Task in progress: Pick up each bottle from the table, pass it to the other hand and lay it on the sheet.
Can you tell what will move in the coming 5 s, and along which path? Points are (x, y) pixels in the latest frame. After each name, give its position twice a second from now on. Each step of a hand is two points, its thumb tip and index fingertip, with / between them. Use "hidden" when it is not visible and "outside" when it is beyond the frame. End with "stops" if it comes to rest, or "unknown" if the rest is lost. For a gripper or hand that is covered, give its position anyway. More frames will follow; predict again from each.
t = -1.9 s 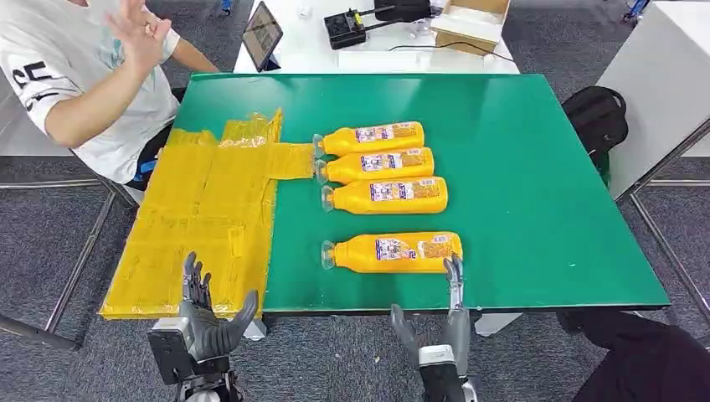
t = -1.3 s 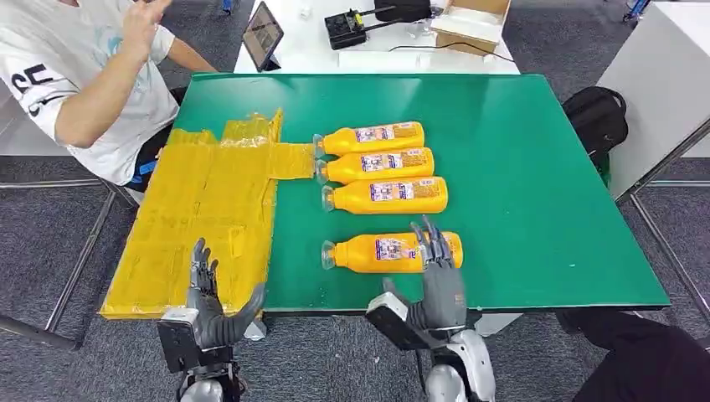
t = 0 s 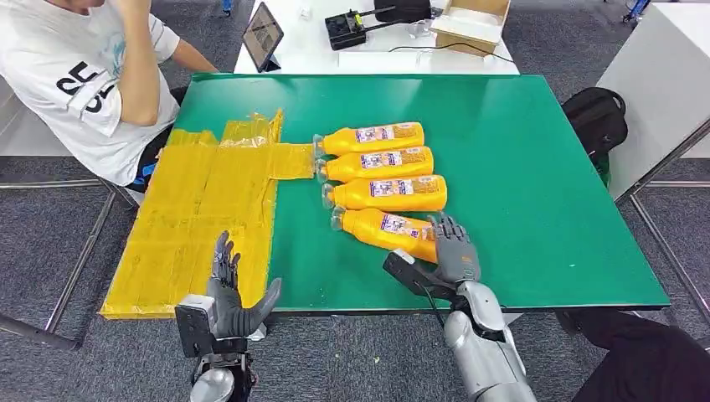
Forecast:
orange juice bottle: (397, 234) (394, 233) (394, 231) (386, 224) (373, 212) (361, 200) (418, 164) (412, 173) stops
orange juice bottle: (385, 194) (385, 194) (384, 194) (384, 193) (385, 194) (385, 194) (385, 194) (385, 194) (385, 194) (385, 194) (397, 207)
left robot hand: (277, 279)/(225, 232) (283, 279)/(231, 233) (285, 280)/(234, 233) (286, 280)/(236, 233) (288, 280)/(238, 234) (290, 280)/(240, 234) (294, 278)/(244, 233) stops
right robot hand: (404, 258)/(430, 218) (406, 255)/(432, 213) (406, 252)/(430, 211) (403, 250)/(423, 208) (397, 248)/(414, 202) (392, 245)/(404, 197) (433, 220)/(478, 169) (432, 229)/(475, 177) stops
human hand (person in white shirt) on the left: outside outside (181, 4)/(190, 1) (192, 15)/(203, 12) (212, 34)/(224, 31) (231, 52)/(245, 50) (237, 51)/(254, 50) (241, 54)/(255, 52) (230, 53)/(244, 54) (240, 84)/(255, 91) (335, 181)/(344, 192)

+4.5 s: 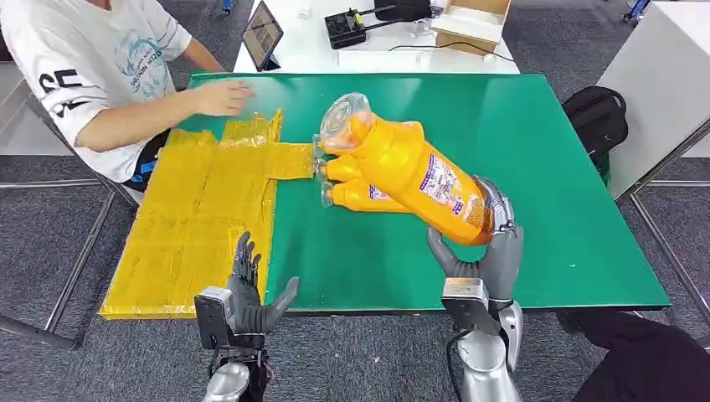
orange juice bottle: (412, 174) (412, 174) (382, 200) (345, 231) (307, 263) (307, 263) (280, 274) (268, 278) (268, 279) (269, 273) (248, 241)
orange juice bottle: (385, 194) (397, 207) (402, 222) (404, 238) (407, 253) stops
left robot hand: (295, 278)/(246, 232) (295, 278)/(246, 232) (299, 278)/(254, 228) (304, 278)/(263, 222) (309, 279)/(272, 217) (309, 279)/(272, 217) (307, 280)/(268, 219) (302, 281)/(267, 225) (300, 279)/(278, 237) (303, 274)/(280, 243) (287, 242)/(256, 223)
right robot hand: (430, 229)/(475, 178) (431, 230)/(475, 178) (405, 252)/(442, 200) (372, 279)/(400, 227) (339, 306)/(358, 254) (339, 306)/(358, 254) (313, 320)/(330, 263) (299, 324)/(312, 269) (294, 328)/(310, 268) (283, 337)/(307, 258) (280, 330)/(296, 238)
human hand (person in white shirt) on the left: (240, 84)/(255, 91) (335, 181)/(344, 192) (318, 156)/(327, 165) (273, 101)/(283, 107) (227, 47)/(240, 49) (239, 51)/(252, 52) (239, 51)/(251, 53) (243, 51)/(254, 54) (244, 52)/(256, 55) (246, 50)/(257, 52) (256, 42)/(271, 38)

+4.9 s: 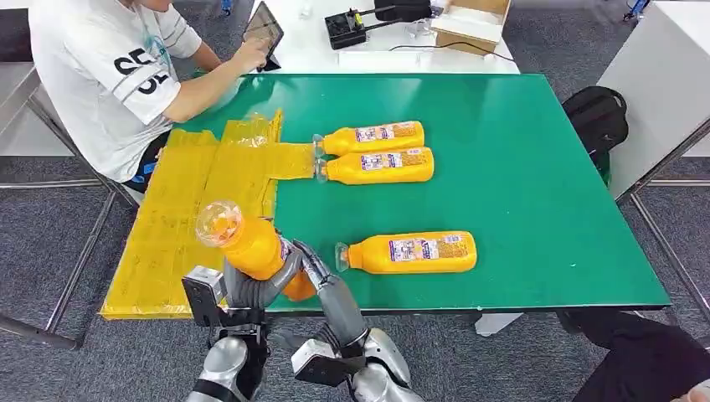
orange juice bottle: (257, 251) (209, 199) (207, 212) (205, 225) (204, 235) (207, 231) (207, 233) (210, 207) (213, 164) (216, 130) (216, 130)
white handheld controller: hidden (630, 365) (613, 367) (597, 369) (589, 369) (620, 366) (668, 366) hidden hidden hidden hidden
left robot hand: (297, 251)/(274, 231) (247, 204)/(182, 193) (243, 220)/(195, 199) (239, 236)/(208, 204) (237, 247)/(219, 205) (249, 241)/(223, 191) (260, 235)/(233, 184) (247, 230)/(206, 186) (220, 227)/(152, 195) (200, 225)/(111, 202) (207, 226)/(122, 203)
right robot hand: (272, 334)/(294, 241) (311, 311)/(302, 228) (317, 293)/(337, 213) (323, 274)/(372, 198) (326, 262)/(396, 187) (316, 269)/(378, 192) (316, 272)/(374, 196) (331, 274)/(377, 204) (355, 276)/(385, 215) (377, 276)/(394, 222) (389, 268)/(408, 217)
human hand (person in white shirt) on the left: (256, 43)/(271, 39) (257, 38)/(273, 32) (231, 43)/(244, 40) (204, 49)/(216, 48) (198, 51)/(210, 51) (249, 56)/(266, 55) (198, 138)/(213, 147) (184, 139)/(198, 150) (194, 86)/(208, 94) (207, 38)/(222, 43) (220, 37)/(235, 40)
human hand (person in black) on the right: outside (650, 373)/(614, 350) (632, 370)/(597, 348) (614, 366)/(580, 347) (605, 362)/(572, 345) (637, 361)/(601, 344) (686, 365)/(649, 342) outside outside outside outside

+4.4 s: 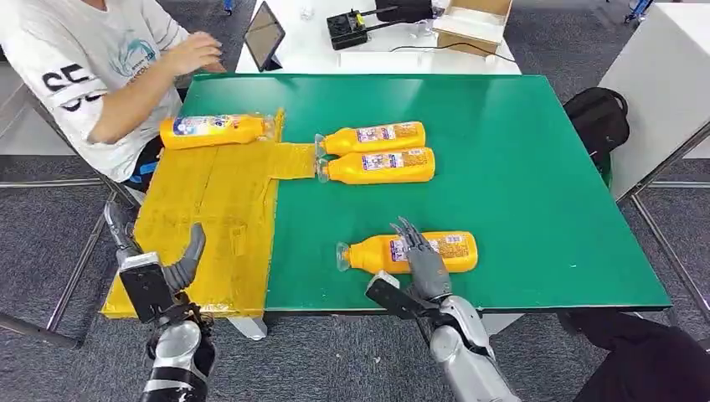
orange juice bottle: (407, 253) (409, 250) (411, 247) (410, 241) (408, 235) (402, 228) (350, 215) (386, 189) (387, 205) (365, 220) (333, 237)
left robot hand: (199, 224)/(110, 202) (206, 226)/(121, 203) (214, 228)/(132, 204) (223, 227)/(144, 201) (232, 224)/(157, 197) (241, 221)/(169, 193) (246, 222)/(174, 195) (254, 224)/(187, 195) (293, 240)/(247, 190) (327, 262)/(285, 207) (346, 275)/(309, 208)
right robot hand: (375, 278)/(392, 223) (387, 269)/(406, 217) (400, 261)/(421, 212) (406, 255)/(423, 210) (410, 251)/(419, 211) (410, 247)/(412, 212) (367, 247)/(376, 202) (397, 226)/(423, 176) (399, 240)/(426, 191) (379, 257)/(403, 208) (355, 276)/(371, 223)
human hand (person in white shirt) on the left: (205, 38)/(221, 43) (218, 37)/(233, 40) (231, 37)/(246, 38) (239, 41)/(254, 41) (244, 48)/(260, 47) (250, 54)/(267, 52) (251, 52)/(271, 49) (245, 54)/(263, 57) stops

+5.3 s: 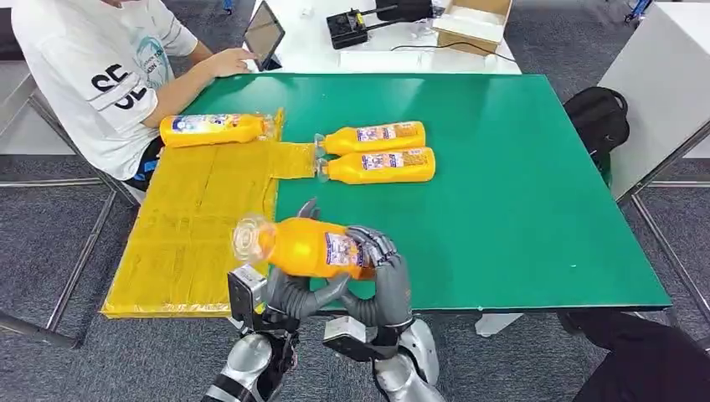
orange juice bottle: (308, 249) (300, 253) (292, 257) (278, 249) (244, 211) (201, 183) (192, 198) (199, 207) (201, 222) (204, 230) (206, 230)
white handheld controller: hidden hidden hidden hidden hidden (620, 363) (589, 366) (575, 368) (567, 373) (583, 374) (615, 372)
left robot hand: (347, 275)/(314, 199) (340, 270)/(309, 210) (332, 265)/(305, 222) (318, 251)/(290, 219) (282, 212)/(237, 187) (233, 190)/(187, 162) (219, 216)/(204, 170) (225, 226)/(216, 180) (228, 237)/(218, 194) (232, 245)/(222, 201) (236, 247)/(226, 197)
right robot hand: (339, 289)/(347, 230) (326, 295)/(334, 234) (313, 301)/(322, 238) (295, 309)/(310, 236) (296, 303)/(314, 219) (341, 276)/(353, 194) (379, 262)/(399, 177) (384, 261)/(405, 173) (375, 264)/(389, 178) (365, 266)/(374, 183) (359, 264)/(367, 185)
human hand (person in black) on the right: outside outside outside outside outside (643, 362)/(607, 340) (611, 355)/(577, 338) (594, 359)/(560, 346) (583, 365)/(551, 353) (600, 368)/(568, 354) (633, 368)/(599, 351)

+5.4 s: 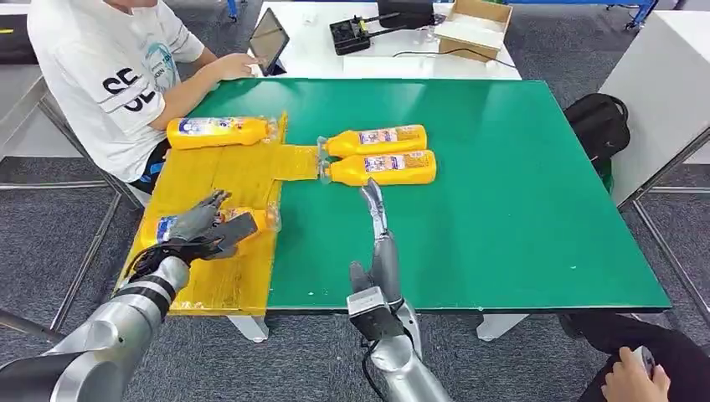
orange juice bottle: (209, 229) (206, 231) (204, 231) (204, 231) (203, 231) (204, 225) (209, 193) (214, 161) stops
orange juice bottle: (378, 169) (377, 169) (376, 167) (388, 170) (390, 209) (391, 241) (391, 242) (391, 242) (390, 240) (388, 236) (385, 232)
left robot hand: (240, 248)/(230, 193) (266, 244)/(255, 187) (226, 197)/(171, 162) (211, 205)/(132, 180) (231, 228)/(157, 198) (250, 246)/(180, 213) (261, 250)/(194, 214) (272, 255)/(208, 214) (278, 257)/(217, 216) (285, 260)/(227, 218) (292, 263)/(239, 222)
right robot hand: (355, 263)/(362, 188) (354, 261)/(359, 190) (348, 265)/(356, 194) (344, 275)/(383, 207) (346, 291)/(389, 226) (353, 299)/(396, 237) (376, 278)/(406, 220) (398, 257)/(416, 202) (404, 252)/(416, 201) (408, 252)/(416, 203) (415, 256)/(418, 202)
human hand (person in white shirt) on the left: (248, 58)/(265, 60) (246, 54)/(264, 57) (183, 75)/(192, 80) (352, 163)/(364, 179) (302, 189)/(314, 205) (251, 193)/(263, 208) (199, 107)/(209, 117) (146, 21)/(155, 25) outside outside (245, 40)/(261, 38)
human hand (person in black) on the right: (659, 368)/(623, 349) (662, 350)/(626, 330) outside outside outside outside outside outside outside outside outside

